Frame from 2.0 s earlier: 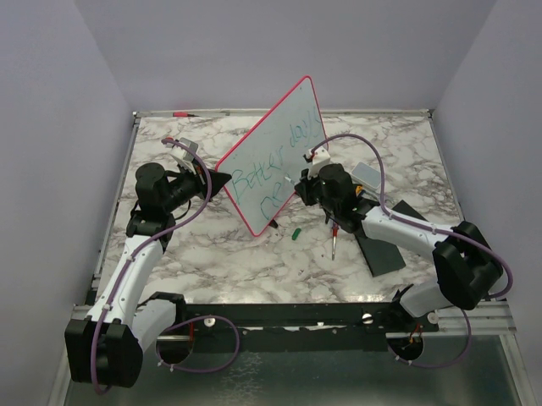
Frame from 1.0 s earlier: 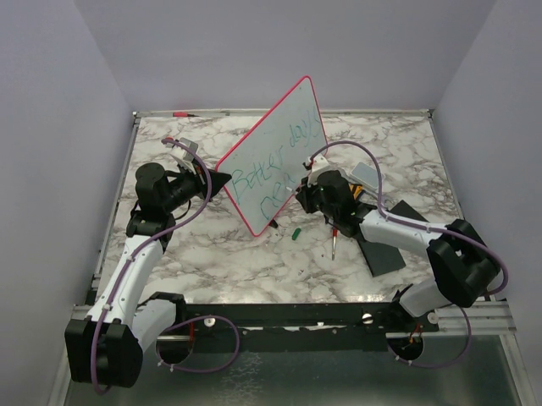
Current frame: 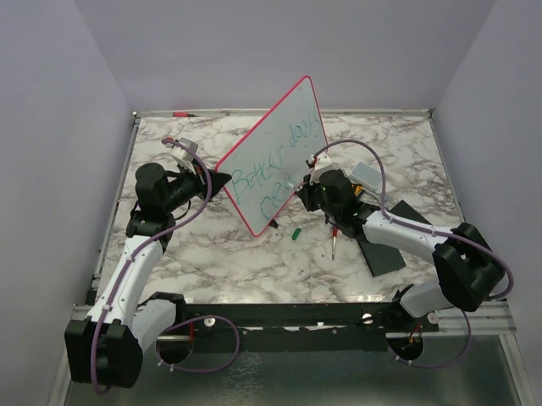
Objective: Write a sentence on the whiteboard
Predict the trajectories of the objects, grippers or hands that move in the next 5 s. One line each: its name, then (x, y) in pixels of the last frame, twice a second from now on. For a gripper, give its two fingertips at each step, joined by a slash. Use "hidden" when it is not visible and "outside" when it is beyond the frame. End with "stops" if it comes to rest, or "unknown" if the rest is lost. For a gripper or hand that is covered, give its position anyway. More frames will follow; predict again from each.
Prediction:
white marker pen: (304, 191) (312, 182) (322, 175) (311, 175) (307, 175) (310, 180) (313, 181) (313, 173) (316, 171) (319, 170) (320, 175)
robot's right gripper: (300, 191)/(301, 191) (308, 182)/(310, 181) (316, 177)/(317, 177) (305, 173)/(306, 173) (306, 177)/(307, 176) (308, 184)/(309, 184) (307, 181)/(308, 181) (309, 174)/(310, 173) (311, 170)/(312, 170) (315, 170)/(316, 169) (315, 175)/(316, 175)

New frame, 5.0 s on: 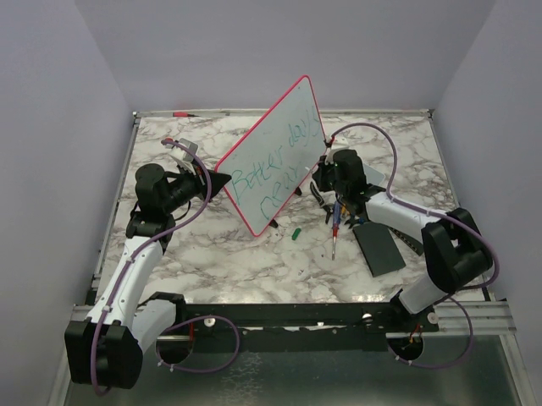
red-framed whiteboard: (274, 156) (274, 156) (274, 156) (272, 156) (269, 156) stops
white marker pen: (320, 175) (319, 179) (319, 179) (332, 177) (340, 177) (342, 178) (342, 178) (343, 179) (345, 180) (348, 182) (370, 185)
robot's left gripper: (230, 175)/(230, 175) (230, 175)/(230, 175) (230, 175)/(230, 175) (229, 177)/(229, 177) (227, 182)/(227, 182) (223, 181)/(224, 181) (223, 190)/(231, 190) (221, 190)/(235, 193) (203, 172)/(224, 178) (200, 138)/(223, 146) (301, 163)/(320, 178)
robot's right gripper: (315, 175)/(316, 175) (314, 179)/(315, 178) (313, 179)/(314, 179) (329, 172)/(330, 172) (333, 176)/(335, 176) (335, 177)/(336, 177) (335, 178)/(336, 178) (336, 177)/(337, 176) (339, 177)/(340, 177) (343, 176)/(344, 176) (361, 184)/(363, 184)

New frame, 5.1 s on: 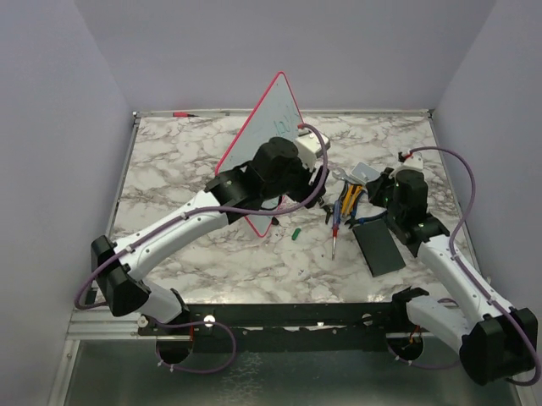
white marker pen: (375, 186) (378, 187) (379, 188) (379, 189) (379, 189) (379, 189) (379, 189) (357, 183) (332, 179) (316, 171) (306, 167)
green marker cap: (296, 233) hidden hidden hidden hidden hidden hidden (297, 143) (287, 134) (277, 133) (274, 132)
robot's left gripper: (306, 174)/(324, 189) (300, 219)/(317, 229) (297, 228)/(311, 235) (294, 228)/(306, 233) (295, 227)/(303, 230) (299, 228)/(300, 228) (308, 206)/(308, 206) (290, 123)/(290, 123) (282, 122)/(282, 122) (269, 123)/(269, 123) (267, 121)/(267, 121)
robot's right gripper: (369, 184)/(370, 184) (375, 188)/(376, 188) (375, 188)/(377, 189) (375, 190)/(376, 191) (375, 191)/(376, 192) (376, 191)/(377, 192) (376, 188)/(377, 188) (356, 186)/(357, 186) (336, 184)/(336, 183) (319, 174)/(319, 173) (308, 170)/(308, 169)

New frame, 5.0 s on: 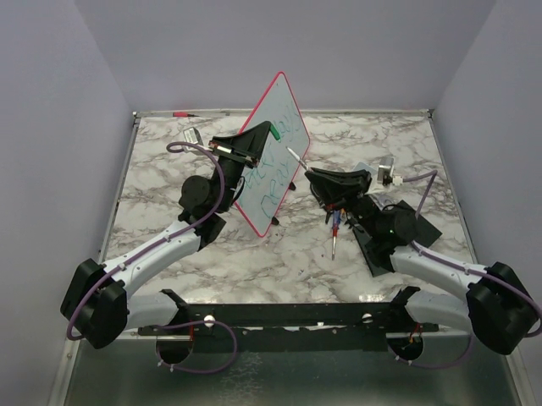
green marker cap: (274, 132) (274, 132) (277, 133) (277, 133) (279, 133) (280, 134) (280, 134) (280, 134) (280, 134) (283, 135) (284, 146)

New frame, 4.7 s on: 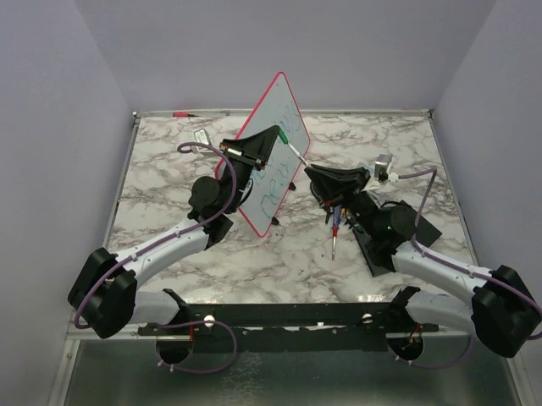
white marker pen: (304, 162) (311, 176) (311, 180) (309, 181) (309, 182) (309, 181) (309, 180) (308, 180) (301, 174) (294, 168) (290, 165)
green marker cap: (283, 136) (285, 152) (281, 153) (281, 154) (282, 155) (283, 156) (283, 156) (283, 156) (278, 153) (273, 150) (269, 149)
robot's left gripper: (276, 125)/(276, 125) (276, 140)/(276, 140) (272, 142)/(272, 142) (272, 142)/(272, 142) (273, 144)/(273, 144) (274, 144)/(274, 144) (274, 145)/(274, 145) (276, 145)/(276, 145) (270, 146)/(270, 146) (267, 144)/(267, 144) (264, 144)/(264, 144)
robot's right gripper: (308, 166)/(309, 165) (312, 179)/(313, 178) (313, 184)/(313, 182) (311, 186)/(311, 184) (311, 185)/(312, 184) (311, 185)/(311, 183) (311, 183)/(311, 182) (308, 179)/(309, 178) (297, 171)/(297, 169) (291, 168)/(292, 167) (287, 164)/(288, 163)

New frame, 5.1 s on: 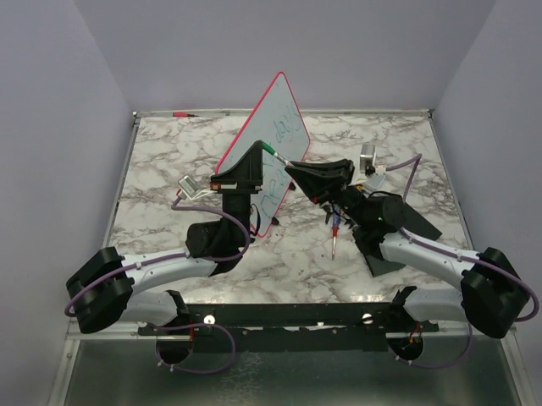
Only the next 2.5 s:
white marker pen: (290, 165) (320, 156) (342, 159) (328, 188) (313, 218) (305, 235)
green marker cap: (268, 149) (304, 136) (331, 139) (317, 169) (303, 200) (295, 218)
robot's left gripper: (263, 144)/(263, 144) (298, 147)/(311, 151) (278, 77)/(306, 84) (141, 122)/(169, 112) (135, 177)/(164, 167) (133, 177)/(164, 167)
robot's right gripper: (287, 164)/(288, 163) (331, 140)/(332, 139) (341, 160)/(343, 159) (317, 208)/(319, 208) (308, 227)/(316, 226) (309, 202)/(336, 200)

